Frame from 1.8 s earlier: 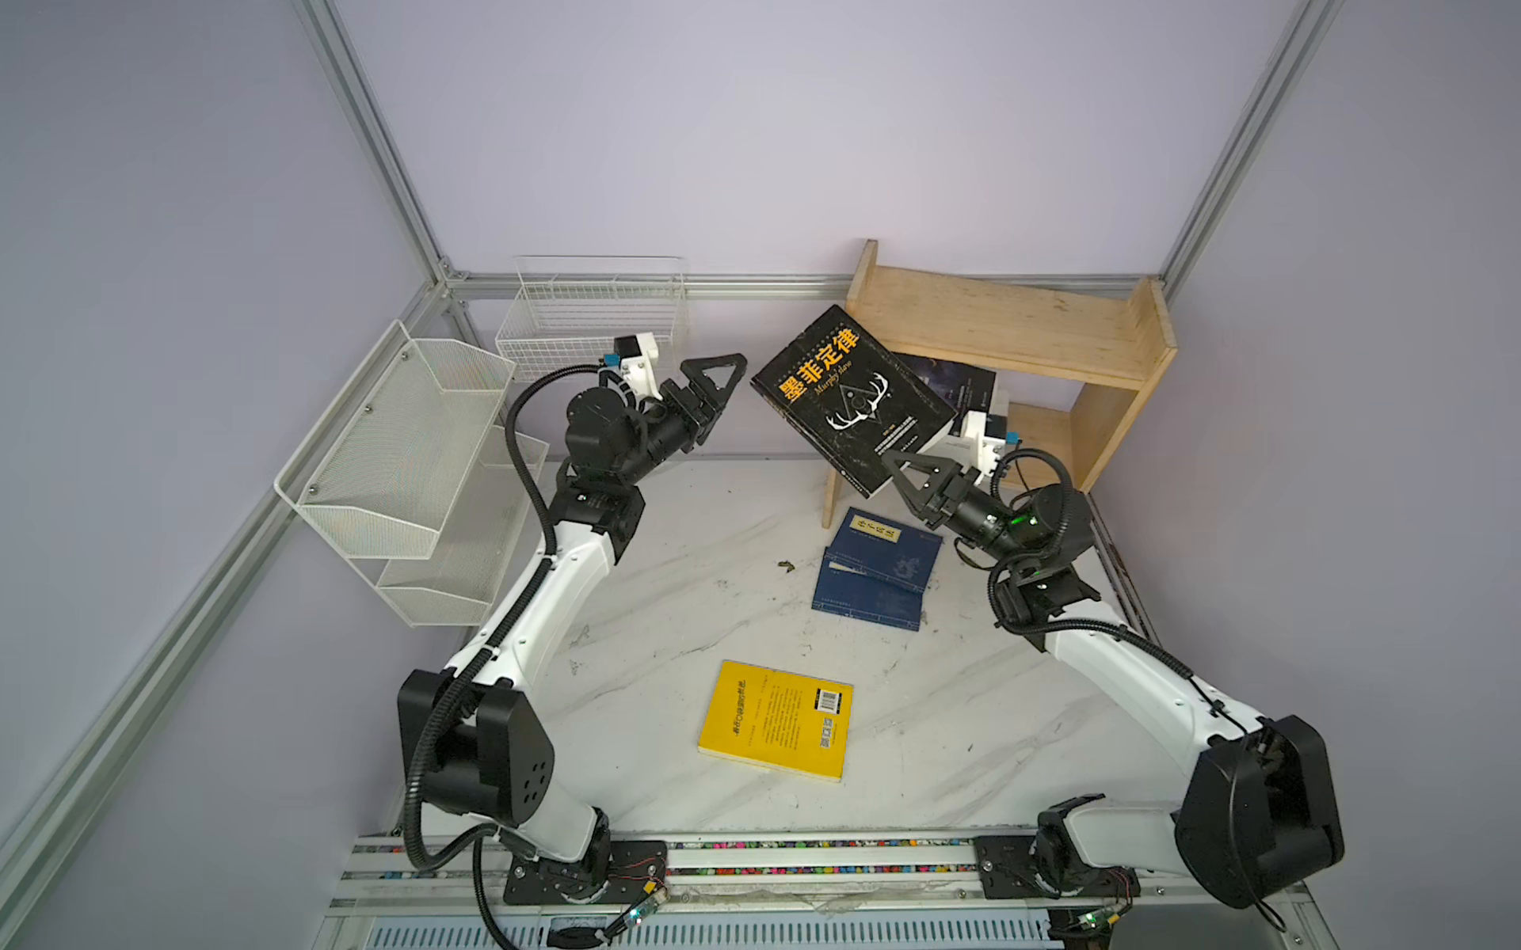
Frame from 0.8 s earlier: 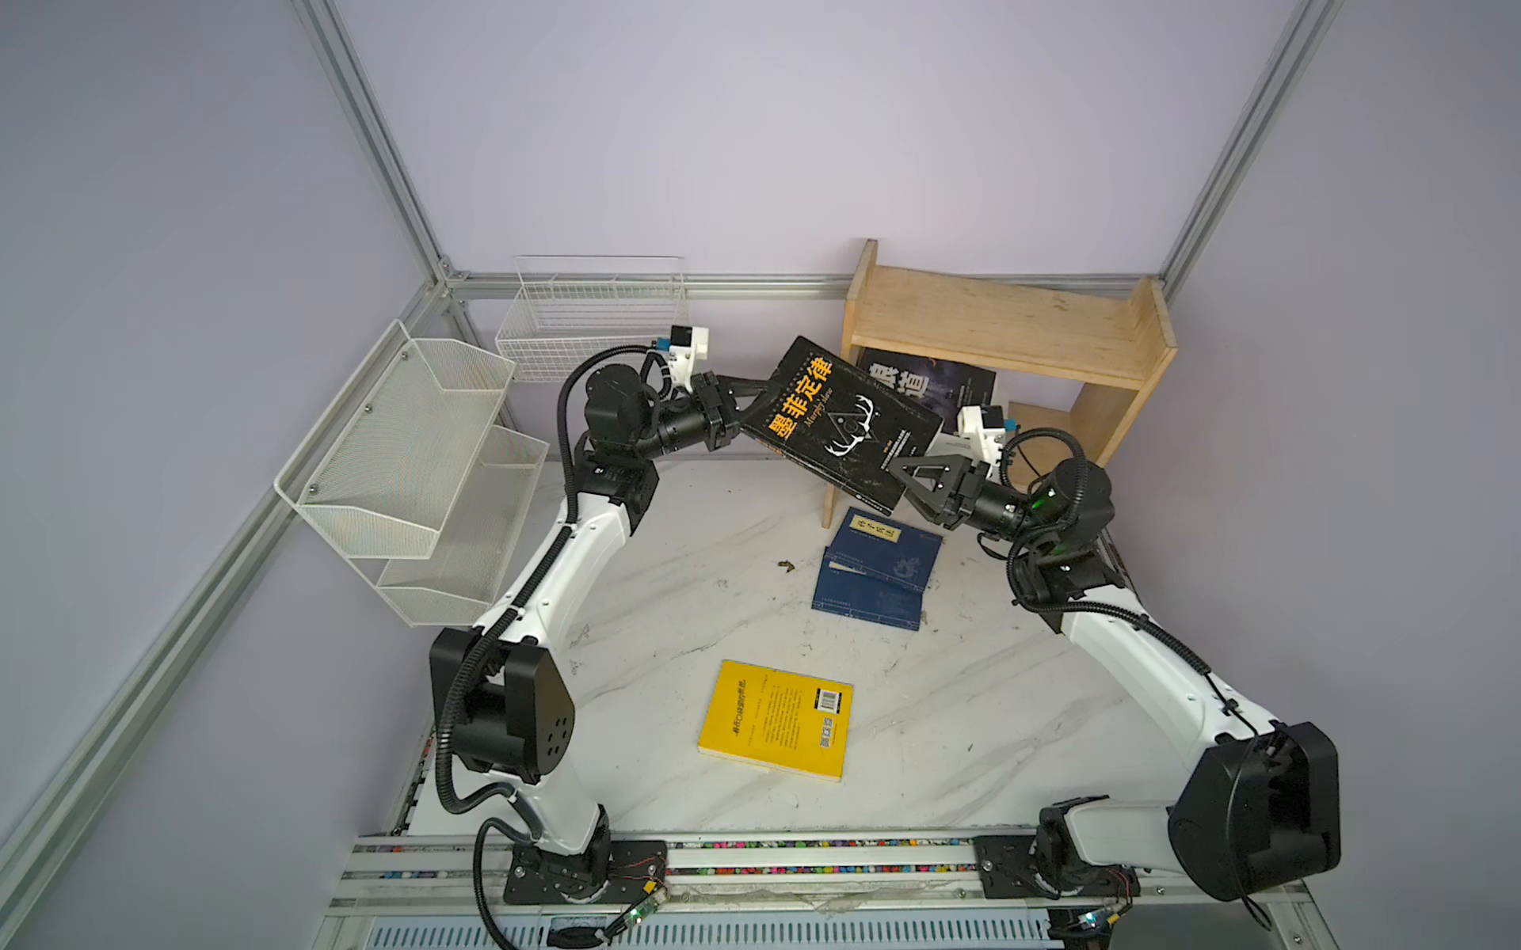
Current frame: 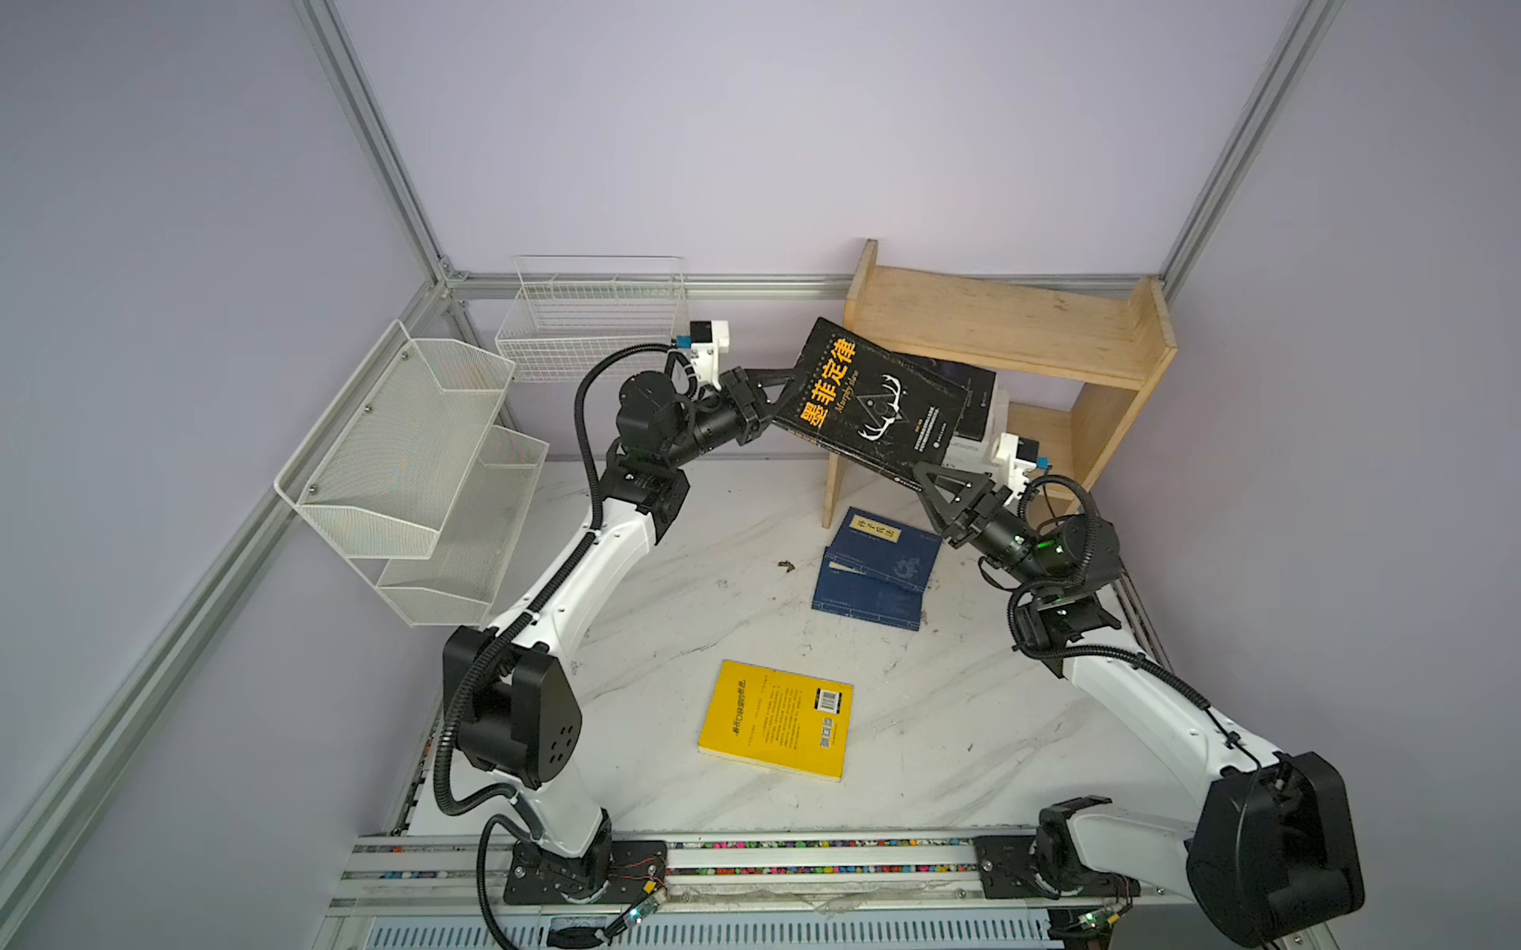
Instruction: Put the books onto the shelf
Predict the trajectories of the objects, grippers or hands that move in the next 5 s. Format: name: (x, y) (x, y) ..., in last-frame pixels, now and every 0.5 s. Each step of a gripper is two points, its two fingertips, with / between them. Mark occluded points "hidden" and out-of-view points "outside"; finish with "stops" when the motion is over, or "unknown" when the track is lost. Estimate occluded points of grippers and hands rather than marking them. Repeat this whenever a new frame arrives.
black book with antler cover: (870, 404) (877, 423) (909, 423) (934, 421) (934, 406) (932, 393) stops
robot's left gripper: (803, 379)/(804, 375) (808, 397)/(813, 388) (787, 396)/(798, 381) (781, 396)/(793, 378) (776, 412)/(798, 389) (787, 437)/(815, 415) (793, 438)/(821, 417) stops
robot's right gripper: (917, 467)/(912, 475) (926, 479)/(924, 483) (980, 483)/(978, 487) (979, 459)/(978, 464) (982, 434)/(982, 439) (976, 423)/(976, 428) (968, 418)/(969, 422) (969, 412)/(970, 417) stops

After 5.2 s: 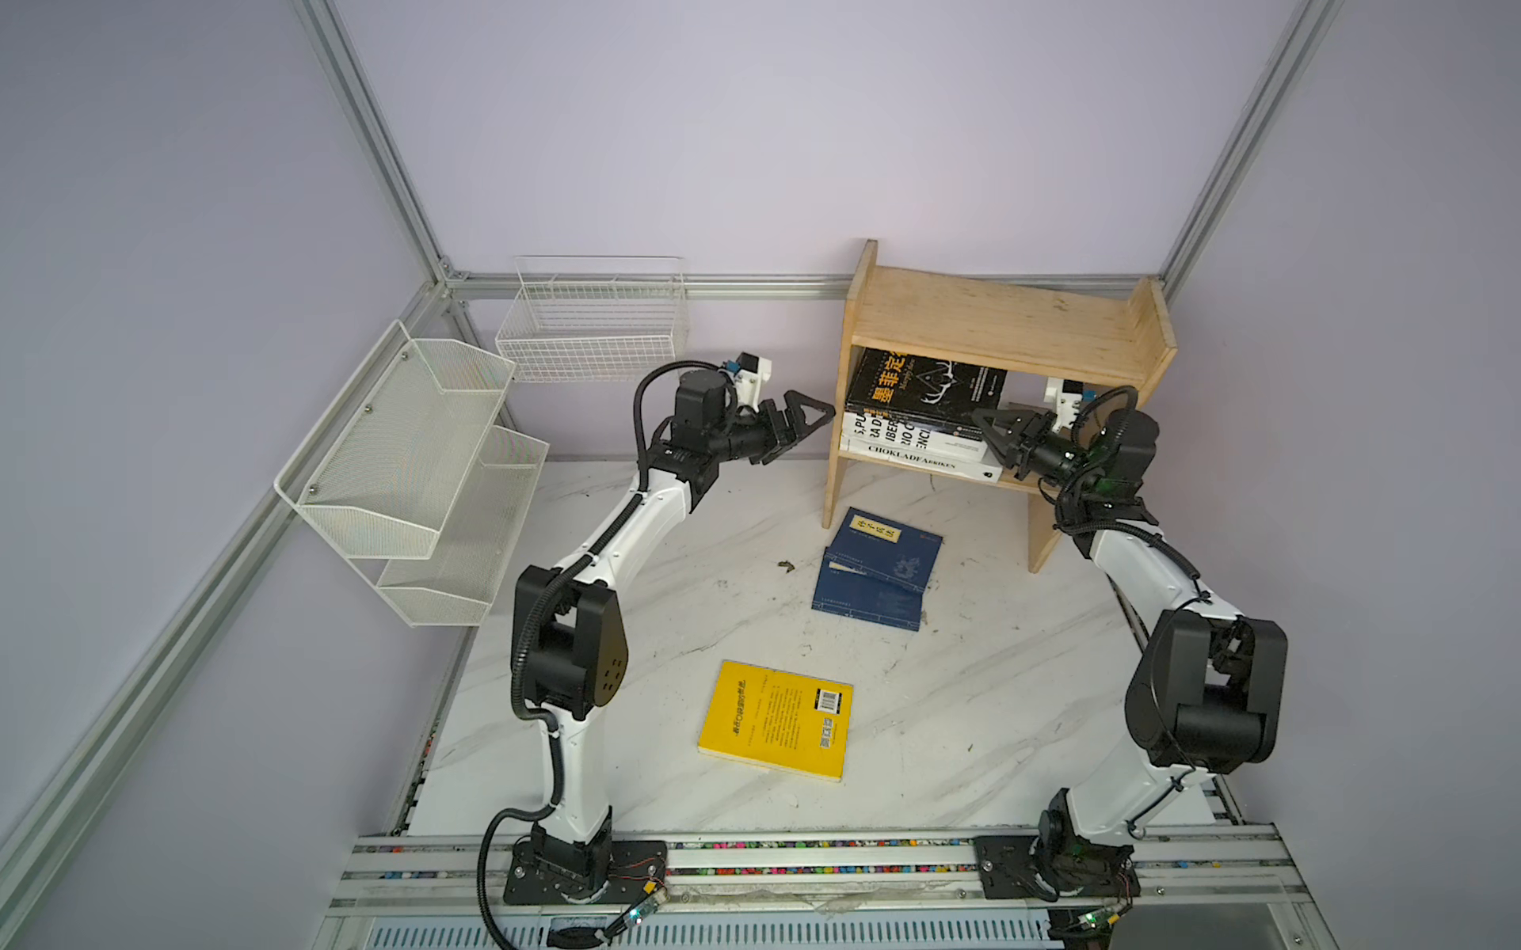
robot's left gripper: (806, 432)/(834, 411) (815, 429)/(844, 407) (826, 405)/(858, 383) (836, 414)/(872, 393) (827, 415)/(868, 391) (825, 416)/(867, 391) (830, 408)/(870, 385) (823, 455)/(858, 440) (718, 640)/(767, 616) (673, 744)/(720, 707) (699, 733)/(740, 698)
robot's right gripper: (976, 412)/(976, 417) (975, 408)/(975, 413) (972, 408)/(972, 412) (970, 408)/(970, 413) (971, 401)/(974, 412) (998, 410)/(1008, 426) (993, 425)/(1011, 436) (1016, 445)/(1036, 454) (958, 596)/(975, 610) (845, 701)/(866, 712) (820, 704)/(837, 714)

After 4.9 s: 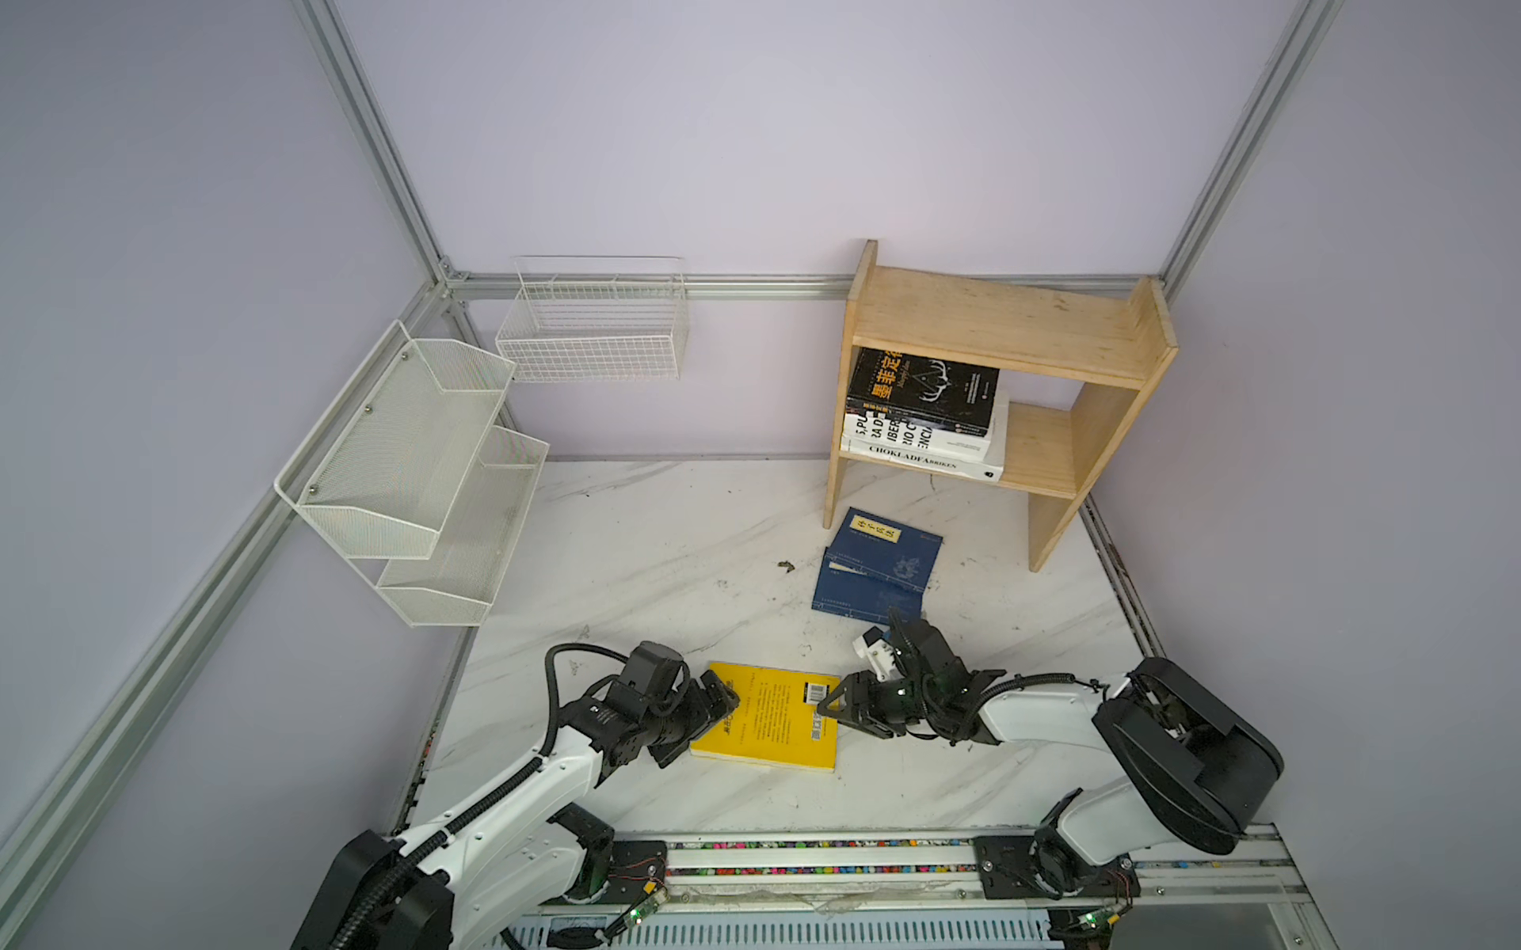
yellow book: (768, 715) (763, 665) (801, 603) (839, 541) (827, 552) (828, 543) (835, 530) (837, 520) (822, 492) (788, 443) (753, 394)
robot's left gripper: (695, 740)/(738, 703) (721, 720)/(758, 687) (708, 710)/(747, 672) (747, 602)/(754, 545) (782, 553)/(780, 504) (789, 539)/(788, 510) (791, 522)/(791, 517) (792, 514)/(792, 510) (778, 465)/(778, 462) (741, 422)/(742, 419) (710, 380)/(712, 378)
robot's right gripper: (820, 710)/(839, 720) (798, 637)/(803, 640) (808, 616)/(813, 617) (855, 542)/(861, 538) (835, 562)/(839, 556) (830, 545)/(834, 539) (833, 546)/(837, 540) (822, 555)/(851, 528) (869, 544)/(928, 548) (824, 513)/(856, 529) (774, 482)/(775, 496)

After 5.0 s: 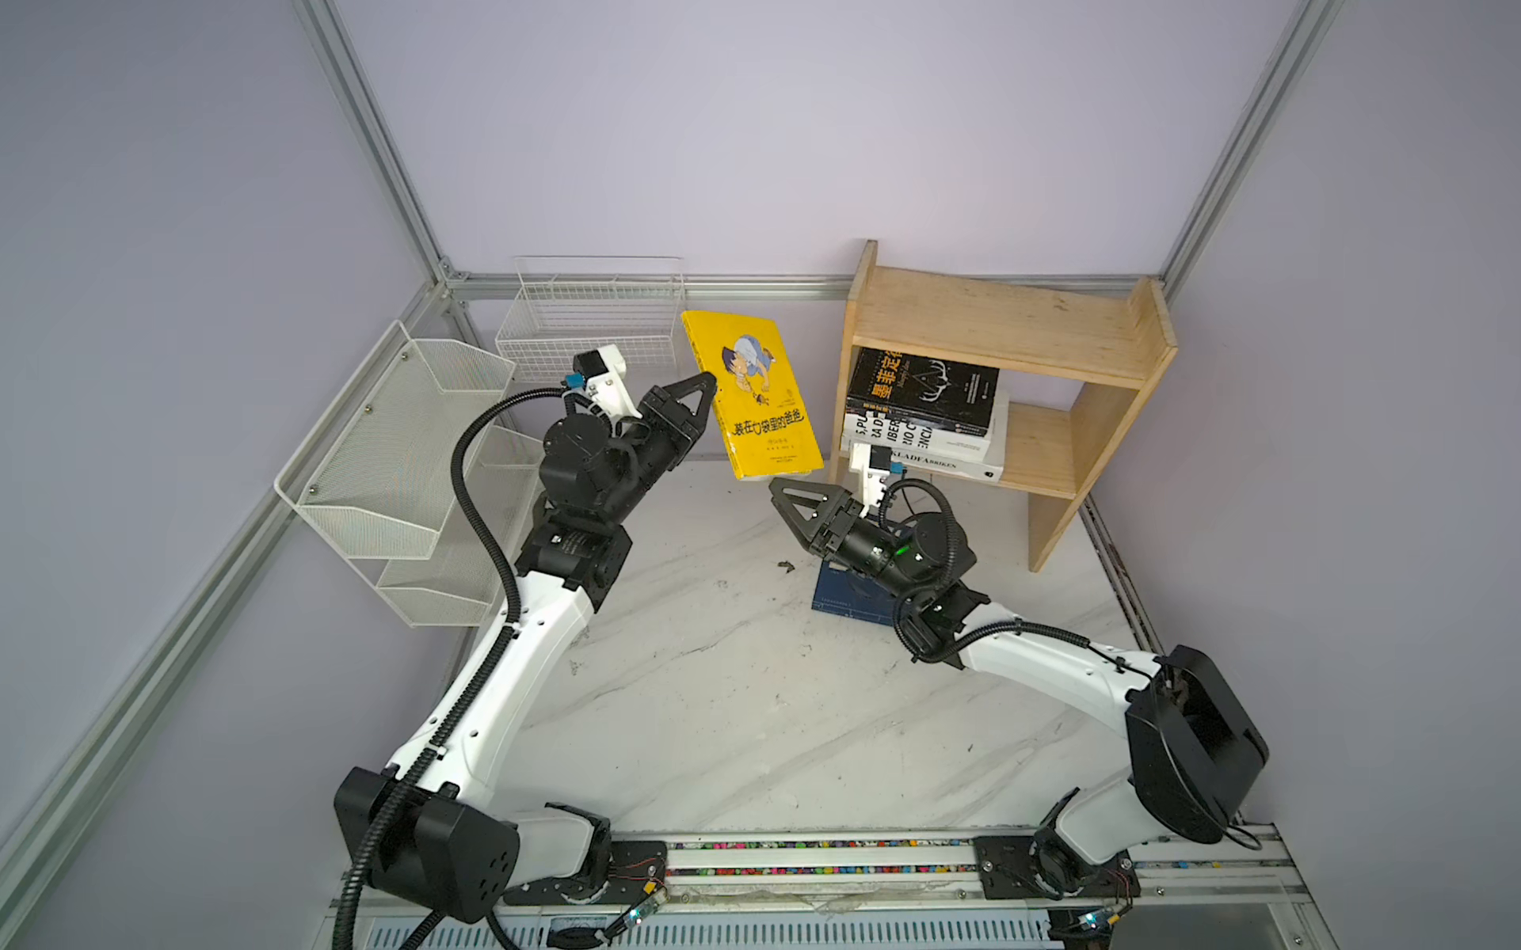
yellow book: (753, 394) (771, 388) (789, 375) (850, 377) (875, 389) (857, 405) (866, 400) (886, 398) (907, 409) (935, 429) (956, 414)
robot's left gripper: (710, 380)/(712, 378) (734, 382)/(736, 379) (740, 370)/(742, 367) (729, 381)/(761, 359) (788, 393)/(802, 377) (798, 392)/(799, 389) (818, 392)/(820, 390) (837, 396)/(839, 393) (847, 413)/(851, 408) (744, 403)/(765, 379) (719, 421)/(739, 395)
robot's right gripper: (774, 482)/(775, 496) (774, 466)/(761, 476) (787, 445)/(783, 446) (854, 443)/(853, 445) (898, 469)/(896, 470) (882, 472)/(881, 474) (910, 470)/(907, 483) (931, 465)/(924, 473) (952, 476)/(950, 479) (977, 488)/(976, 492) (991, 449)/(991, 454)

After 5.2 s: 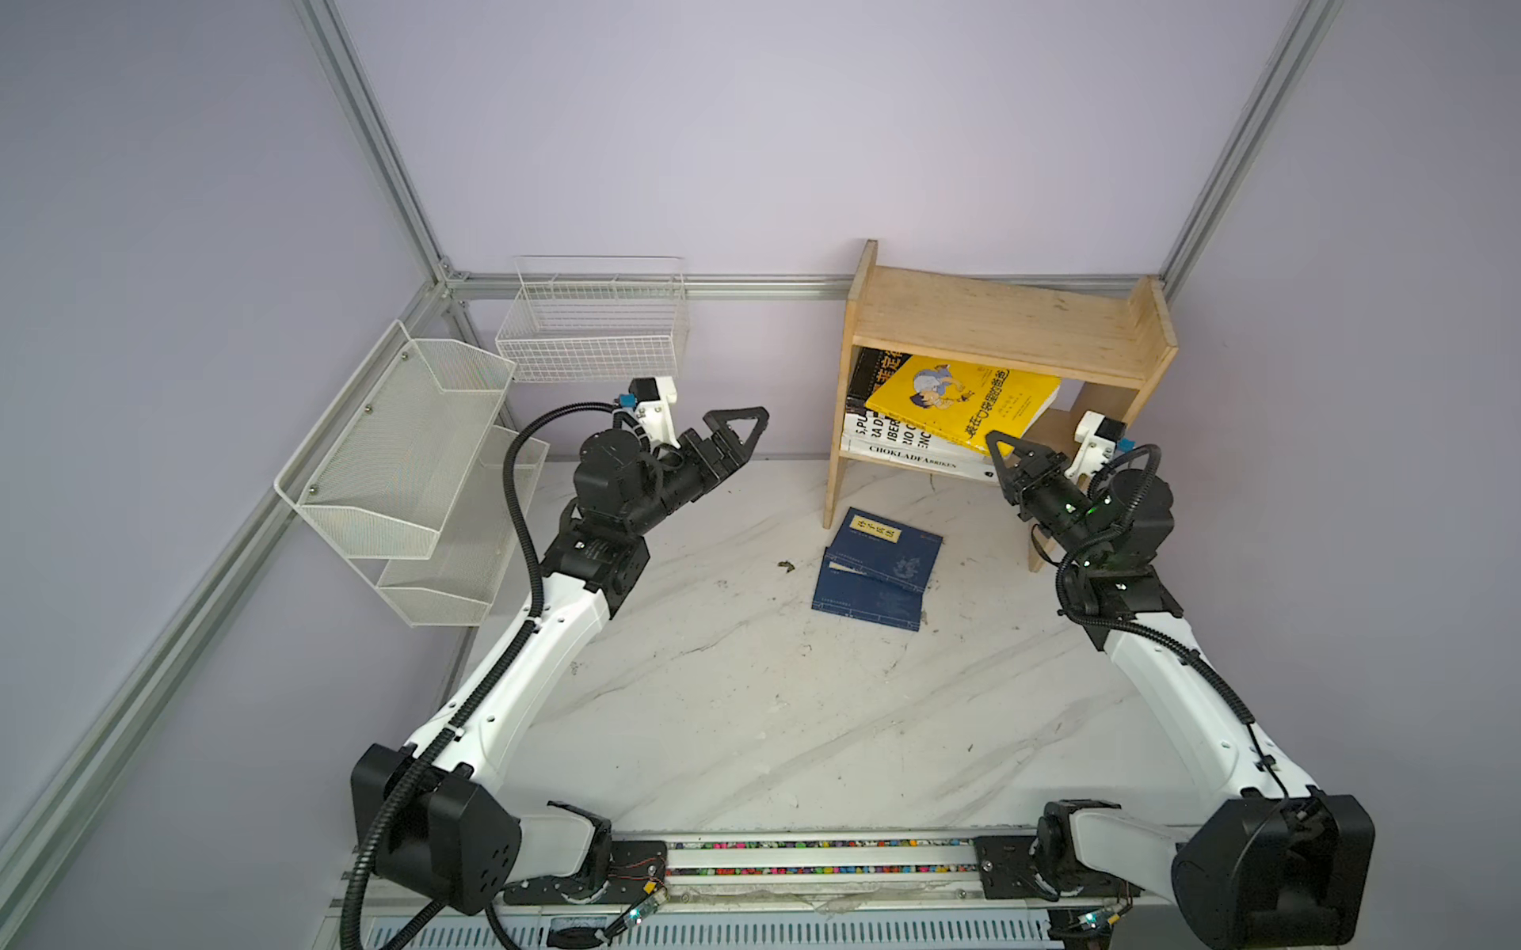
yellow book: (962, 399) (930, 391) (934, 386) stops
robot's left gripper: (737, 440)/(765, 414) (758, 458)/(794, 438) (770, 441)/(805, 422) (788, 436)/(822, 419) (814, 412)/(851, 397) (822, 399)/(861, 383) (824, 399)/(863, 383) (824, 403)/(863, 387) stops
robot's right gripper: (991, 435)/(992, 439) (967, 416)/(968, 420) (974, 406)/(975, 410) (975, 403)/(976, 407) (978, 399)/(978, 403) (979, 395)/(982, 406) (986, 386)/(994, 405) (980, 381)/(1010, 408) (986, 391)/(1022, 415) (988, 397)/(1014, 415) (989, 393)/(1003, 403)

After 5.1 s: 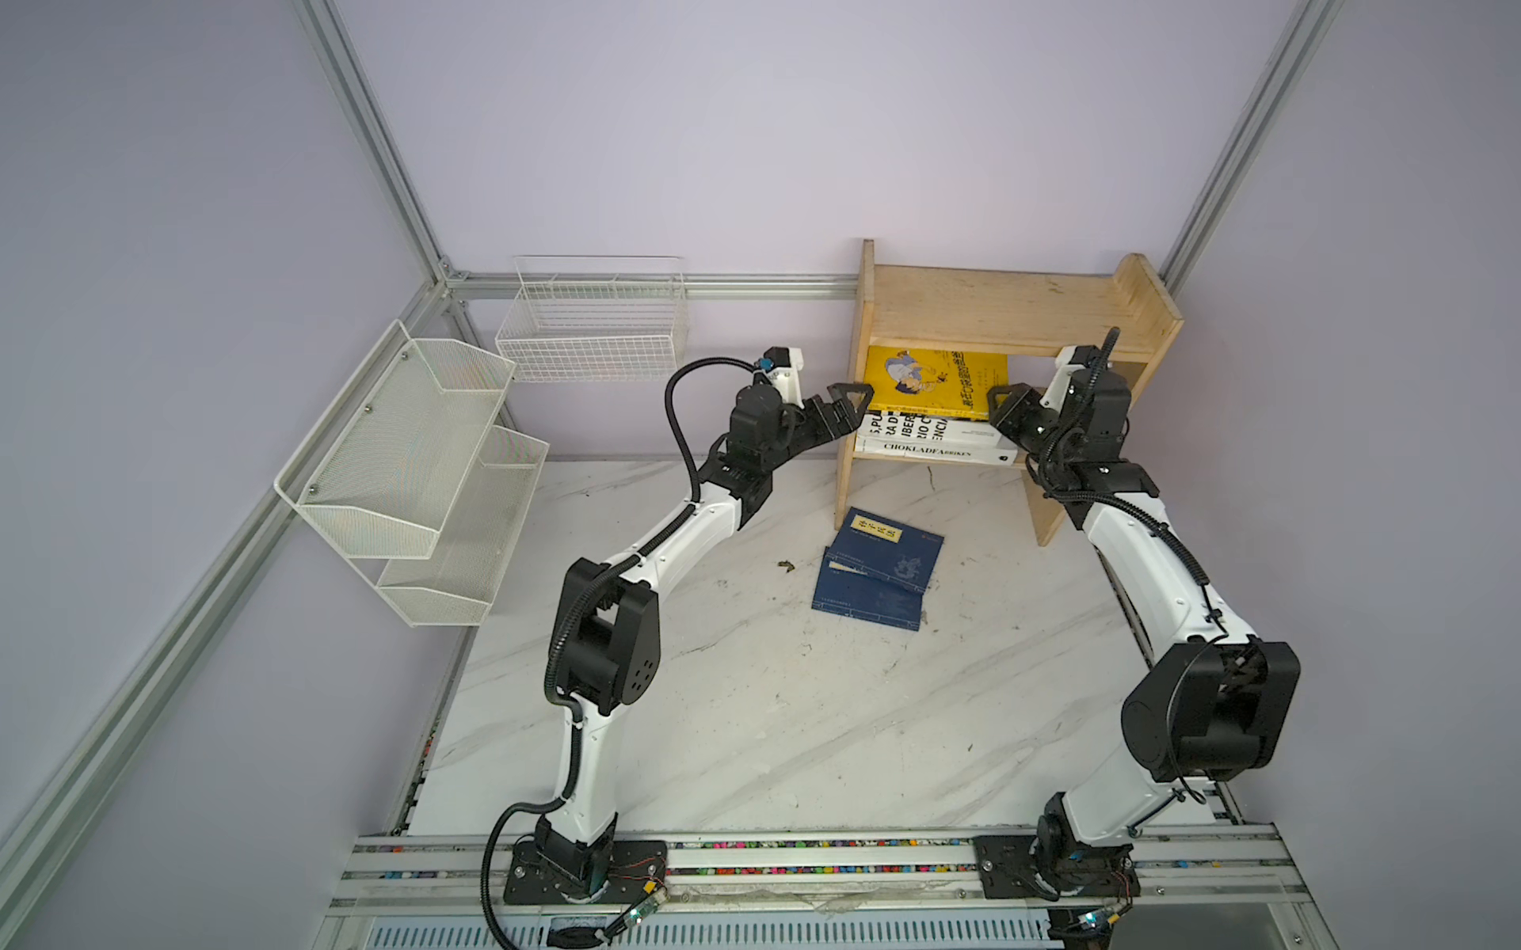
robot's right gripper: (989, 391)/(1003, 401) (988, 387)/(1003, 398) (988, 386)/(1002, 396) (987, 379)/(1001, 390) (987, 378)/(1000, 389) (987, 377)/(1000, 387) (986, 371)/(998, 381) (975, 370)/(995, 385) (966, 369)/(1000, 389) (992, 373)/(1021, 389) (986, 376)/(1003, 386)

